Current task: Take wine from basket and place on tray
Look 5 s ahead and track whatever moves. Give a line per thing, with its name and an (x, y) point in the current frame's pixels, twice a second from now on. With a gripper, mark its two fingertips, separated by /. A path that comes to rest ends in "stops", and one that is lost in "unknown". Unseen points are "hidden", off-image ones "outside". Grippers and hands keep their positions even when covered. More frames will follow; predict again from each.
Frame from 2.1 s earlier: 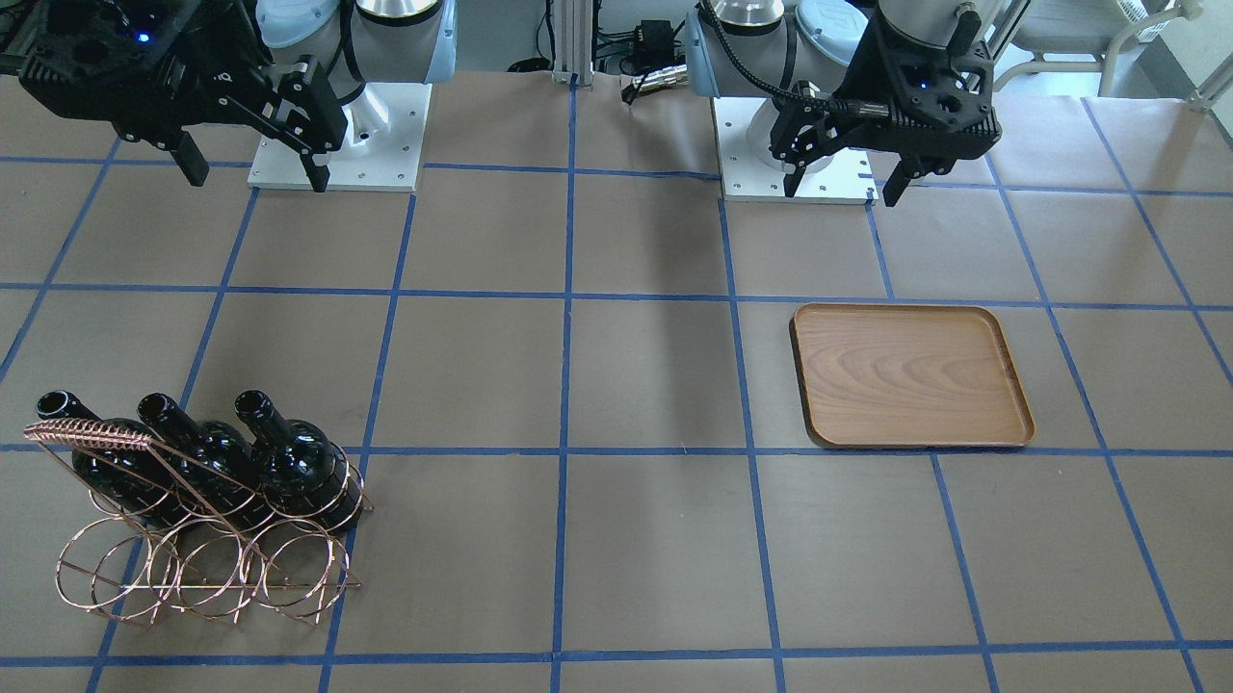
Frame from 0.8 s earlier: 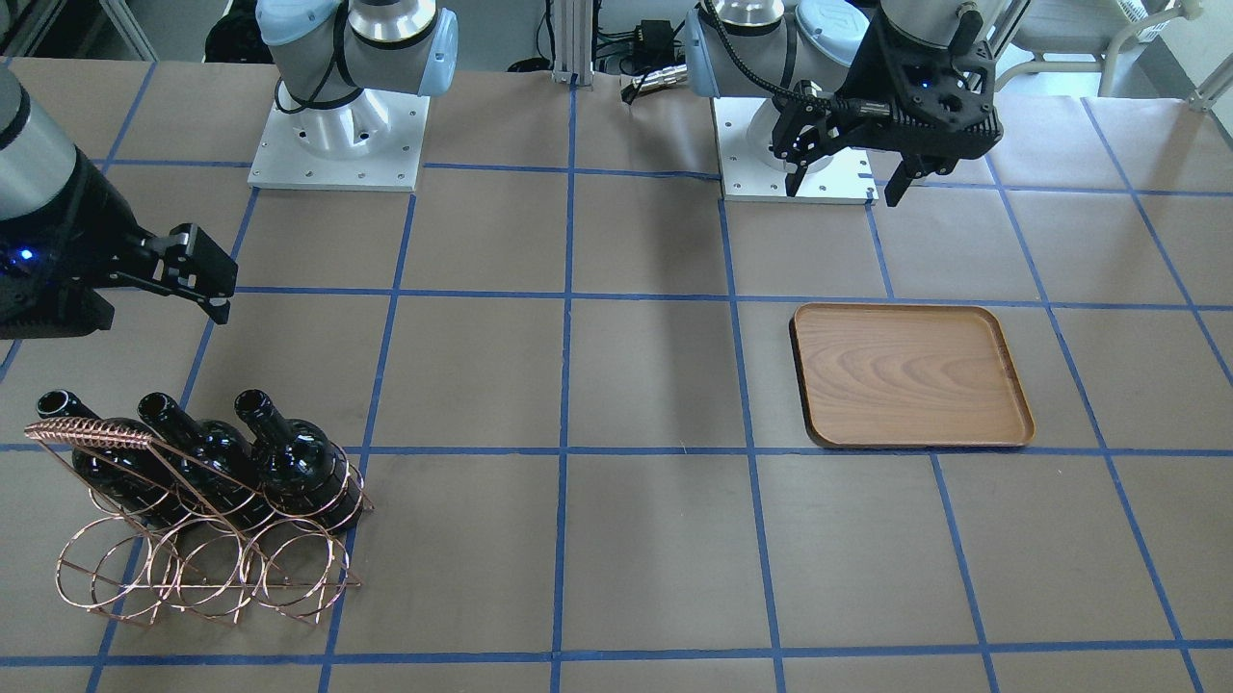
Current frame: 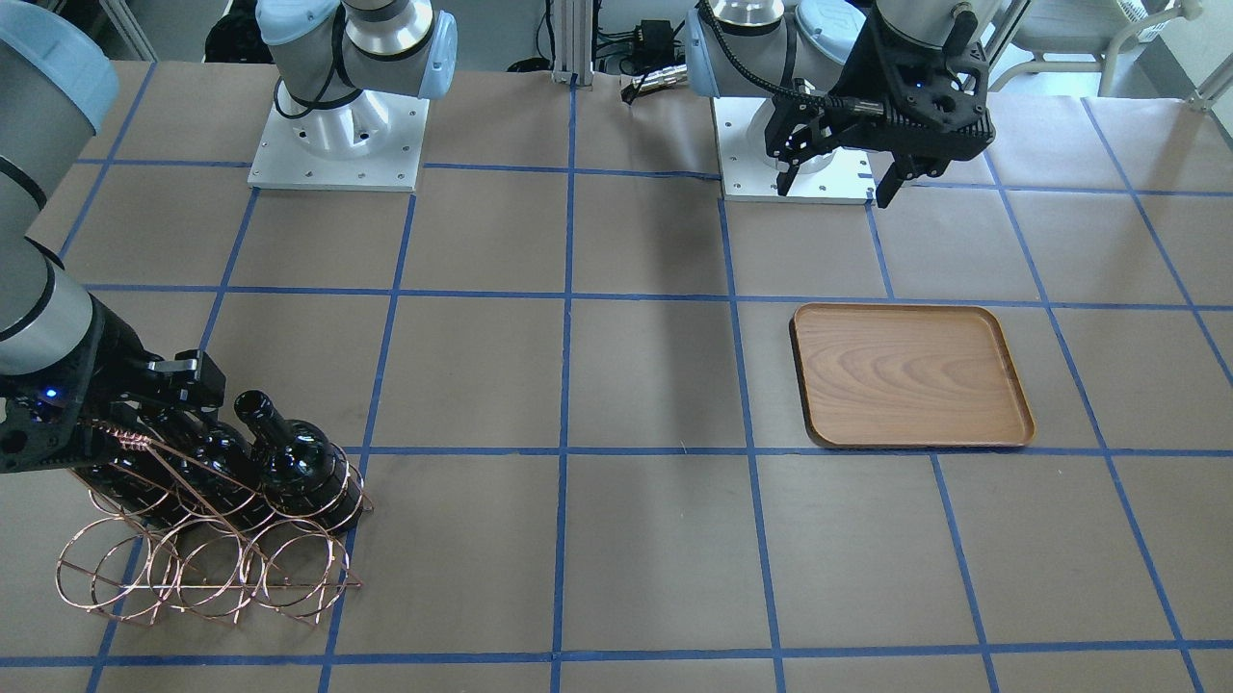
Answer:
dark wine bottle: (216, 466) (207, 453) (198, 441) (210, 416) (296, 348) (408, 309) (564, 337) (622, 359) (651, 371) stops
robot's left gripper: (875, 202)/(784, 192) (875, 199)/(784, 188) (875, 198)/(784, 187) (874, 199)/(783, 188) (899, 202)/(806, 189) (966, 209)/(872, 196) (1027, 214)/(935, 202) (1037, 215)/(947, 205) (1039, 216)/(949, 206) (1040, 212)/(949, 203) (1019, 214)/(930, 201)
robot's right gripper: (215, 409)/(137, 415) (194, 425)/(149, 428) (184, 418)/(148, 420) (131, 339)/(88, 341) (193, 238)/(154, 239) (412, 236)/(379, 231) (590, 274)/(560, 266) (653, 305)/(624, 298) (675, 310)/(646, 302) (682, 312)/(617, 297) (537, 299)/(443, 285)

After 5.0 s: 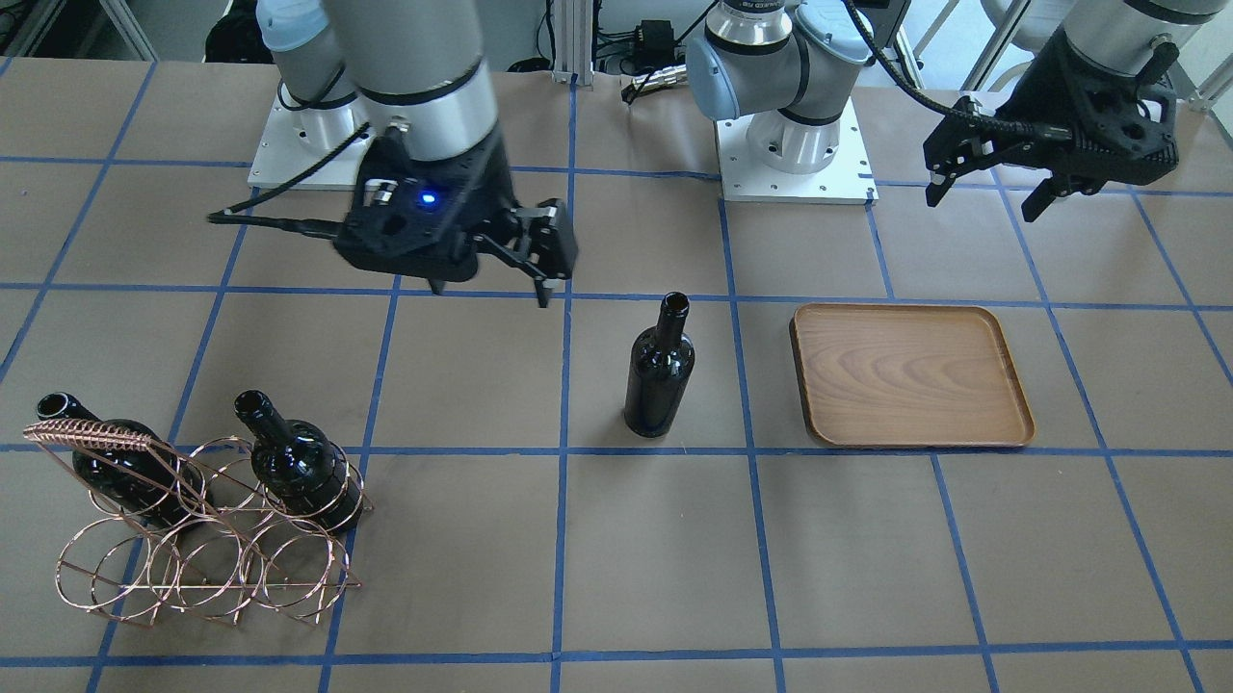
dark wine bottle: (659, 375) (659, 375) (659, 375) (659, 375) (659, 375) (659, 375) (659, 375) (666, 376) (686, 377) (707, 378) (740, 376)
robot's left gripper: (1020, 214)/(931, 201) (918, 214)/(827, 206) (794, 227)/(704, 215) (741, 271)/(655, 258) (723, 305)/(643, 292) (707, 322)/(633, 309) (698, 337)/(633, 326) (691, 337)/(638, 327) (678, 335)/(651, 330) (698, 330)/(670, 324) (769, 332)/(740, 328)
robot's right gripper: (545, 300)/(451, 287) (357, 240)/(251, 231) (344, 219)/(237, 210) stops

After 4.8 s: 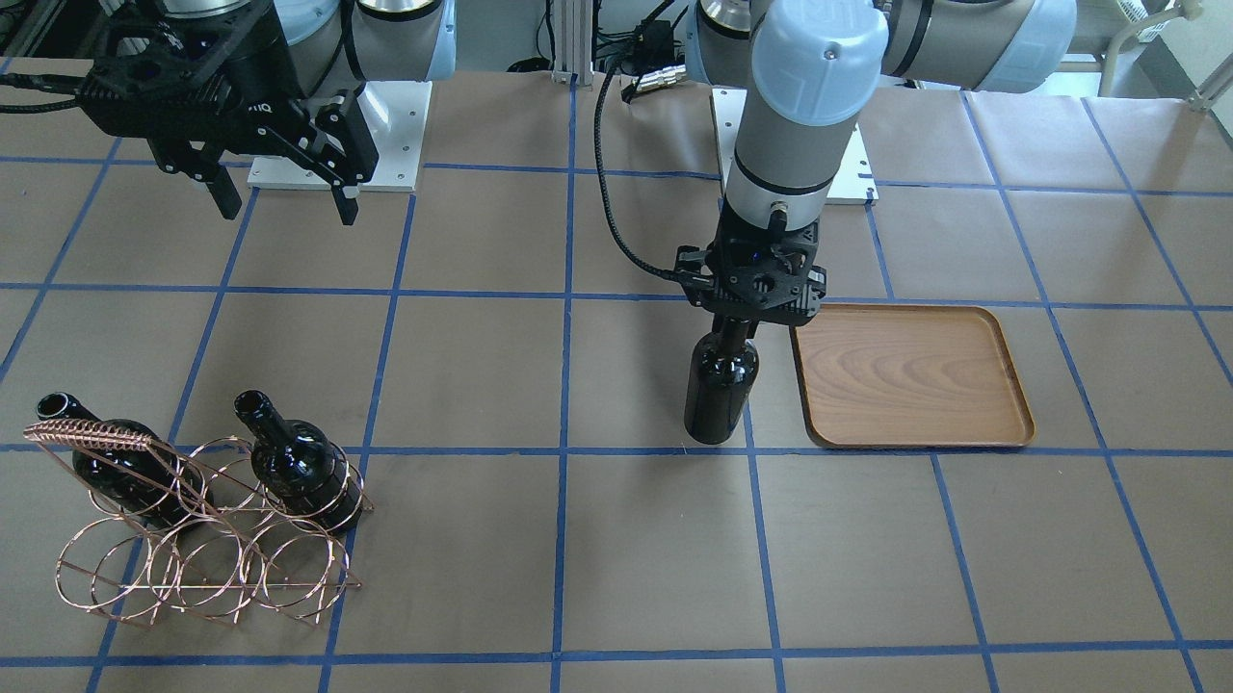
dark wine bottle: (721, 379) (784, 370) (848, 360) (912, 351) (925, 346) (935, 342) (945, 337) stops
robot's left gripper: (748, 332)/(718, 327) (821, 326)/(791, 322) (902, 323)/(873, 316) (959, 307)/(931, 299) (997, 297)/(970, 290) (1004, 295)/(978, 288) (1002, 297)/(976, 290) (1026, 265)/(955, 251) (1027, 204)/(943, 198) (913, 196)/(822, 193) (849, 185)/(757, 176)

